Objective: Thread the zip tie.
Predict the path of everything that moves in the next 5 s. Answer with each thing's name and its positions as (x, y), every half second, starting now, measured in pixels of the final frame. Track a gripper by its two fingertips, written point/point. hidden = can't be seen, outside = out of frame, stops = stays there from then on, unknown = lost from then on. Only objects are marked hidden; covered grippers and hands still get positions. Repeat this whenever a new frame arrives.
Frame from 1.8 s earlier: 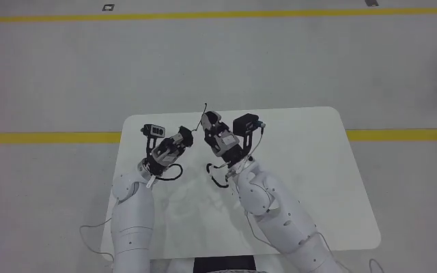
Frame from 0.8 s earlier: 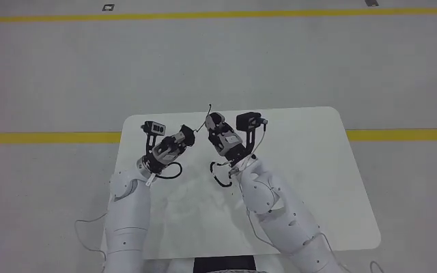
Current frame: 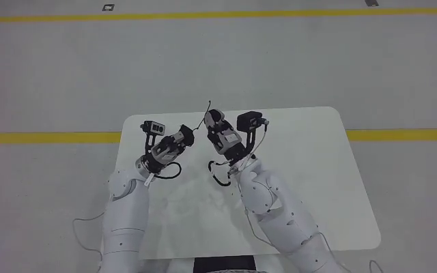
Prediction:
black zip tie: (203, 119) (201, 122) (201, 125) (200, 125) (199, 125) (198, 124) (198, 123) (198, 121) (200, 118) (198, 115) (190, 108)
robot's left gripper: (192, 129)/(191, 129) (191, 129)/(191, 129) (191, 129)/(191, 129) (191, 130)/(191, 130) (191, 130)/(190, 130) (190, 130)/(190, 130) (190, 130)/(190, 130) (191, 128)/(190, 128) (191, 127)/(191, 127) (191, 126)/(191, 126) (180, 117)/(179, 117)
robot's right gripper: (205, 112)/(206, 112) (203, 116)/(204, 116) (201, 121)/(201, 121) (200, 121)/(200, 121) (197, 124)/(198, 124) (199, 121)/(199, 120) (199, 117)/(199, 117) (198, 115)/(199, 115) (199, 114)/(200, 114) (194, 118)/(213, 111) (199, 128)/(234, 108)

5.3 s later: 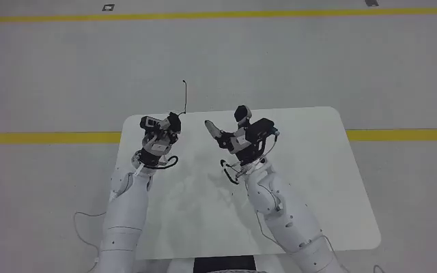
robot's right gripper: (204, 124)/(241, 106) (196, 133)/(236, 104) (195, 130)/(235, 99) (190, 130)/(230, 100) (188, 122)/(213, 102) (193, 114)/(195, 113) (186, 116)/(193, 110) (183, 115)/(189, 110) (183, 113)/(187, 110) (183, 112)/(186, 109) (185, 109)/(186, 109)

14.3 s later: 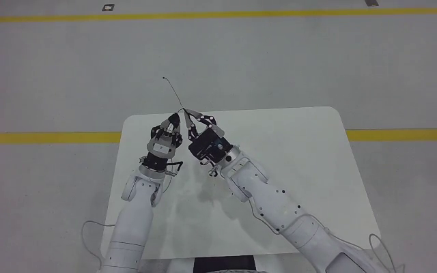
black zip tie: (178, 98) (180, 99) (182, 100) (182, 101) (183, 101) (183, 101) (182, 101) (182, 101) (180, 104) (188, 110) (191, 113)
robot's right gripper: (184, 110)/(184, 109) (186, 110)/(186, 110) (189, 112)/(189, 112) (192, 116)/(192, 115) (179, 130)/(202, 107) (178, 123)/(194, 108) (180, 117)/(188, 109) (182, 112)/(186, 109) (188, 110)/(188, 110) (201, 112)/(202, 112) (207, 115)/(208, 115)

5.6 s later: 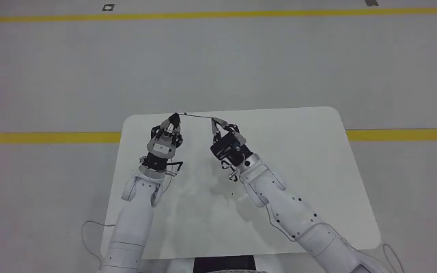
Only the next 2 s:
black zip tie: (193, 115) (188, 117) (184, 118) stops
robot's right gripper: (212, 118)/(212, 117) (216, 120)/(238, 106) (213, 128)/(254, 104) (237, 119)/(283, 98) (237, 119)/(283, 98)

